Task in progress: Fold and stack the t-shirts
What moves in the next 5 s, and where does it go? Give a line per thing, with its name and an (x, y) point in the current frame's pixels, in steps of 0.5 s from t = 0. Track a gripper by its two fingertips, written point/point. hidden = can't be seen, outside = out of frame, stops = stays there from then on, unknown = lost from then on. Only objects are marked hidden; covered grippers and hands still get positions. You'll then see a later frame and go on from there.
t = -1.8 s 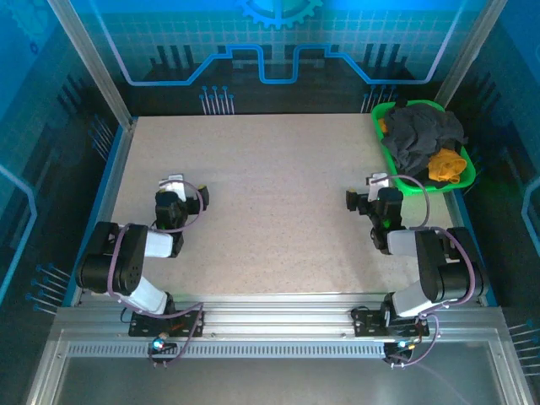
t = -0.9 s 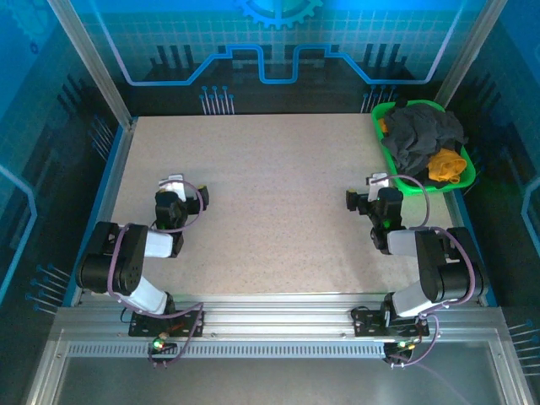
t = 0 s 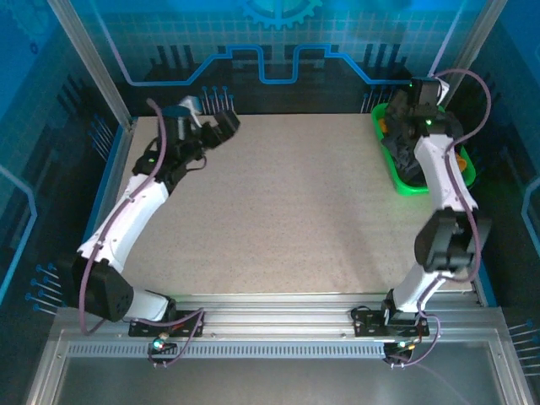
dark gray t-shirt: (419, 135) (419, 135) (402, 132) (342, 160) (283, 187) (260, 197) (261, 195) (262, 194) (267, 152) (272, 100) (262, 113)
robot's left gripper: (212, 134)/(234, 119) (261, 160)/(278, 148) (259, 171)/(274, 160) (225, 173)/(243, 159) (208, 186)/(227, 172) (193, 219)/(207, 205) (196, 217)/(208, 205) (204, 194)/(204, 194) (190, 109)/(191, 108) (161, 45)/(161, 45) (139, 52)/(139, 52)
robot's right gripper: (401, 102)/(428, 117) (412, 131)/(419, 137) (404, 97)/(405, 97) (369, 42)/(371, 42) (290, 139)/(309, 141) (318, 240)/(335, 241) (314, 242)/(328, 245) (344, 204)/(345, 204) (374, 124)/(375, 124) (383, 59)/(383, 60) (387, 95)/(387, 95)

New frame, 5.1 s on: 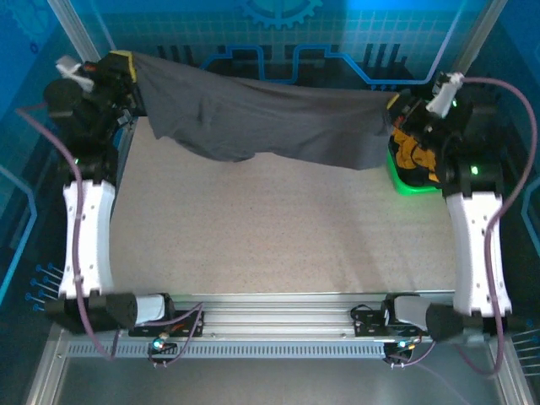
dark gray t-shirt: (260, 117) (241, 138) (249, 163) (251, 173) (251, 173) (251, 173) (258, 178) (260, 179) (260, 179) (259, 168) (258, 154)
robot's left gripper: (126, 53)/(126, 53) (82, 18)/(81, 17) (185, 135)/(191, 116) (166, 212)/(175, 195) (161, 205)/(167, 193) (163, 207)/(170, 195) (160, 201)/(169, 187) (175, 207)/(183, 198) (182, 195)/(183, 195) (181, 190)/(181, 190) (177, 172)/(177, 172)
robot's right gripper: (393, 101)/(393, 101) (412, 87)/(412, 88) (353, 123)/(369, 141) (326, 212)/(344, 223) (328, 222)/(342, 232) (338, 226)/(339, 227) (368, 215)/(368, 215) (361, 210)/(372, 217) (357, 211)/(369, 219) (352, 210)/(358, 214) (350, 193)/(351, 194)

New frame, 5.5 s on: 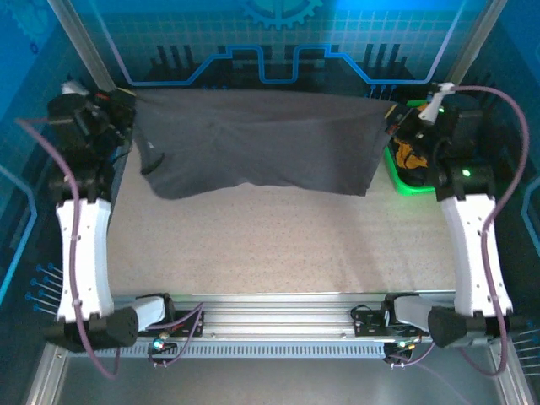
dark gray t-shirt: (257, 141) (259, 134) (257, 108) (264, 156) (267, 185) (267, 185) (267, 186) (263, 186) stops
robot's left gripper: (130, 95)/(130, 94) (122, 62)/(122, 62) (128, 24)/(128, 24) (158, 153)/(158, 145) (180, 224)/(187, 210) (214, 273)/(223, 263) (234, 287)/(242, 281) (204, 274)/(204, 273) (186, 271)/(186, 271) (183, 260)/(184, 260) (179, 251)/(179, 251)
robot's right gripper: (392, 112)/(392, 112) (392, 91)/(392, 92) (388, 46)/(388, 47) (395, 146)/(396, 148) (370, 210)/(382, 219) (369, 224)/(379, 230) (366, 216)/(375, 221) (373, 215)/(382, 222) (368, 230)/(376, 236) (365, 235)/(370, 240) (372, 224)/(373, 225)

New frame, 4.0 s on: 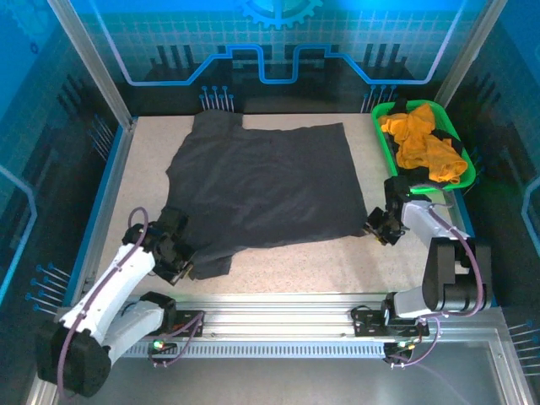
robot's left gripper: (186, 270)/(186, 270) (183, 259)/(183, 259) (179, 251)/(179, 251) (177, 253)/(177, 253) (176, 254)/(176, 254) (168, 261)/(168, 261) (177, 231)/(177, 230) (179, 197)/(180, 197) (177, 188)/(177, 188) (171, 187)/(184, 174) (155, 237)/(164, 222)
robot's right gripper: (368, 231)/(375, 238) (365, 235)/(370, 240) (373, 224)/(373, 224) (361, 226)/(369, 235) (359, 231)/(359, 231) (365, 240)/(366, 240) (361, 225)/(362, 226) (357, 204)/(358, 204) (355, 199)/(356, 200) (350, 190)/(362, 198) (351, 212)/(367, 223)

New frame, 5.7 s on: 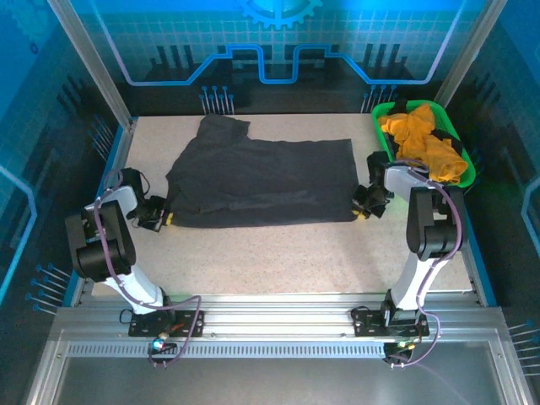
dark gray t-shirt: (259, 180) (259, 182) (262, 212) (262, 212) (262, 212) (262, 212) (262, 212) (262, 212) (259, 214) (254, 219) (251, 222)
robot's left gripper: (170, 219)/(170, 219) (159, 222)/(159, 221) (158, 262)/(163, 252) (185, 248)/(192, 231) (200, 249)/(203, 239) (211, 214)/(211, 214) (232, 207)/(240, 205) (199, 217)/(207, 212) (186, 245)/(189, 240) (170, 255)/(173, 248) (183, 164)/(190, 155)
robot's right gripper: (357, 213)/(358, 214) (365, 214)/(366, 214) (367, 252)/(374, 258) (323, 209)/(337, 216) (300, 205)/(312, 210) (302, 204)/(313, 209) (305, 203)/(315, 207) (333, 226)/(340, 230) (345, 244)/(350, 246) (332, 257)/(339, 260) (326, 199)/(339, 205)

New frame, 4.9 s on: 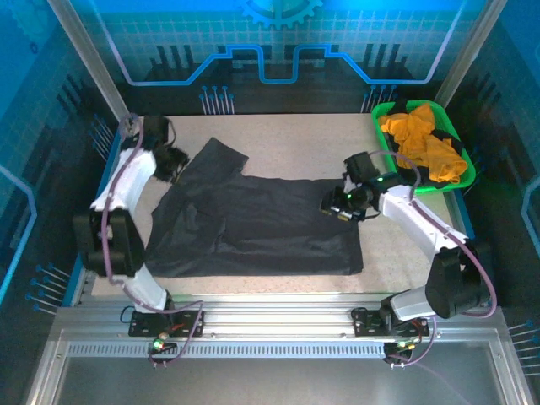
dark gray t-shirt: (251, 222) (251, 222) (251, 222) (251, 222) (251, 222) (250, 222) (250, 226) (251, 232) (251, 239) stops
robot's left gripper: (177, 177)/(184, 167) (198, 148)/(205, 140) (205, 145)/(214, 137) (213, 148)/(214, 147) (210, 144)/(210, 144) (209, 157)/(209, 156) (202, 161)/(202, 161) (173, 184)/(174, 184) (156, 233)/(157, 233) (157, 246)/(157, 246) (159, 250)/(159, 249)
robot's right gripper: (325, 210)/(339, 215) (321, 182)/(333, 188) (324, 192)/(336, 198) (325, 191)/(337, 197) (343, 172)/(351, 176) (345, 178)/(353, 181) (348, 182)/(348, 183) (349, 185)/(350, 185) (358, 207)/(358, 208) (357, 221)/(358, 221) (357, 225)/(358, 226)

